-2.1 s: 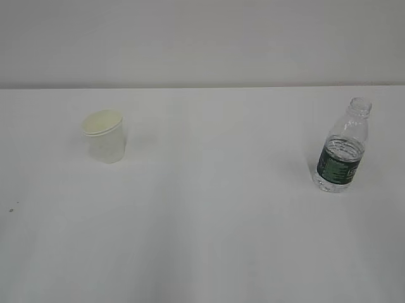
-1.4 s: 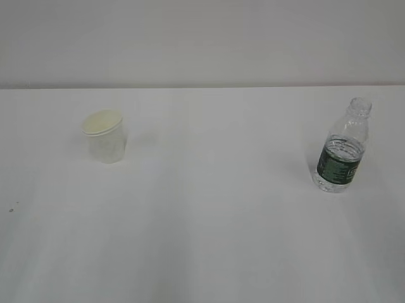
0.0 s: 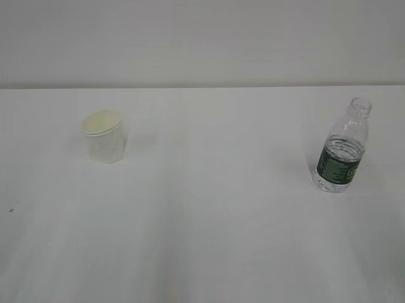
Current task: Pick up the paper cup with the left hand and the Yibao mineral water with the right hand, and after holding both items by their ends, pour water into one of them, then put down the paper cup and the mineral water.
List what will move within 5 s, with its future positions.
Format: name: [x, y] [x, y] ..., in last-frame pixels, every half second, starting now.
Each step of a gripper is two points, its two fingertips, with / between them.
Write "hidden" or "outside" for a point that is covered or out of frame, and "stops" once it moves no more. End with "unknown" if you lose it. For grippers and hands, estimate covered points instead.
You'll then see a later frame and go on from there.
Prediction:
robot's left gripper: outside outside outside outside/[10, 231] [13, 239]/[42, 240] [20, 225]/[48, 225] [5, 228]/[34, 227] [1, 221]/[28, 225] [2, 217]/[27, 220] outside/[32, 201] [2, 215]/[41, 222]
robot's right gripper: outside outside/[85, 25] outside [397, 247]/outside [383, 244]/outside [359, 235]/[396, 232] [368, 225]/outside [360, 219]/[398, 212] [360, 218]/[397, 212] [354, 220]/[394, 213] [354, 221]/[394, 212]

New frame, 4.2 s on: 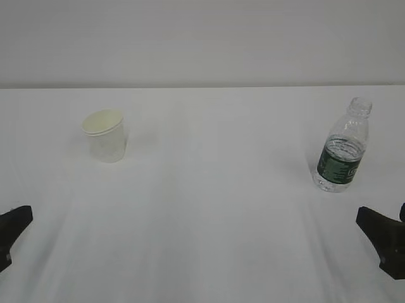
robot's left gripper: [1, 206]/[28, 210] outside/[33, 202] [19, 223]/[55, 234] [23, 237]/[57, 246] [22, 236]/[56, 245] [22, 236]/[56, 245] [16, 235]/[49, 242] outside/[33, 236] outside/[32, 235] outside/[32, 235] [1, 226]/[35, 228]
robot's right gripper: [360, 217]/[397, 212] [354, 220]/[394, 213] [356, 222]/[396, 209] [355, 226]/[395, 214] [346, 225]/[385, 215] [357, 220]/[397, 213] [357, 219]/[397, 213] [354, 212]/[394, 205] [351, 207]/[391, 202] [338, 210]/[376, 204] [339, 204]/[378, 200]

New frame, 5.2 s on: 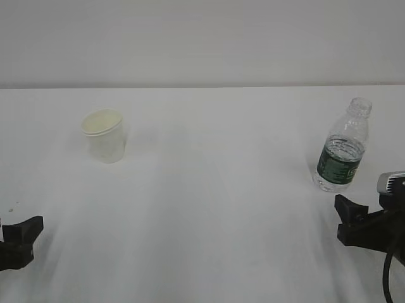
robot's left gripper: [4, 220]/[38, 221] [9, 211]/[42, 212] stops
robot's right gripper: [339, 204]/[378, 200] [340, 201]/[379, 197] [332, 204]/[369, 201] [330, 189]/[368, 187] [331, 181]/[369, 180] [329, 193]/[367, 191] [323, 183]/[359, 181] [320, 183]/[356, 182] [318, 176]/[354, 174] [324, 170]/[360, 169] [319, 160]/[355, 160]

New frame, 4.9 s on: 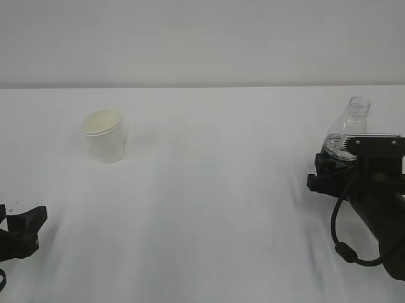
clear water bottle with green label: [341, 148] [338, 147] [337, 147] [337, 147] [337, 147] [336, 147] [335, 147] [335, 147] [336, 146] [326, 140] [317, 134]
robot's right gripper: [321, 162]/[356, 161] [317, 154]/[352, 154] [315, 150]/[351, 149] [315, 154]/[350, 153] [314, 157]/[349, 156] [314, 159]/[349, 156] [317, 159]/[345, 157] [317, 158]/[345, 156] [318, 157]/[346, 155] [308, 153]/[336, 149] [299, 149]/[326, 144]

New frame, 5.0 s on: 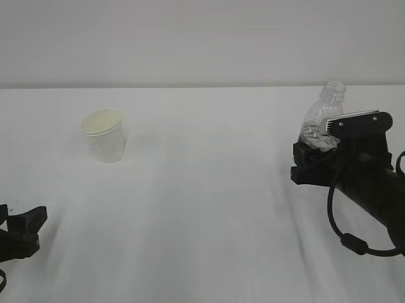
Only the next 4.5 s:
clear water bottle with green label: [318, 134] [310, 131] [301, 127] [286, 134] [272, 141] [275, 136] [271, 148] stops
robot's left gripper: [11, 211]/[42, 212] [12, 211]/[43, 212] [13, 211]/[43, 212] [13, 211]/[43, 212] [13, 211]/[43, 212] [13, 211]/[43, 213] [18, 211]/[47, 214] [19, 211]/[48, 213] [35, 189]/[64, 194] [48, 171]/[82, 182]
robot's right gripper: [298, 150]/[325, 144] [289, 150]/[315, 143] [278, 146]/[303, 137] [260, 155]/[283, 144] [247, 161]/[267, 148] [249, 160]/[269, 143] [246, 172]/[264, 152] [248, 176]/[266, 155] stops

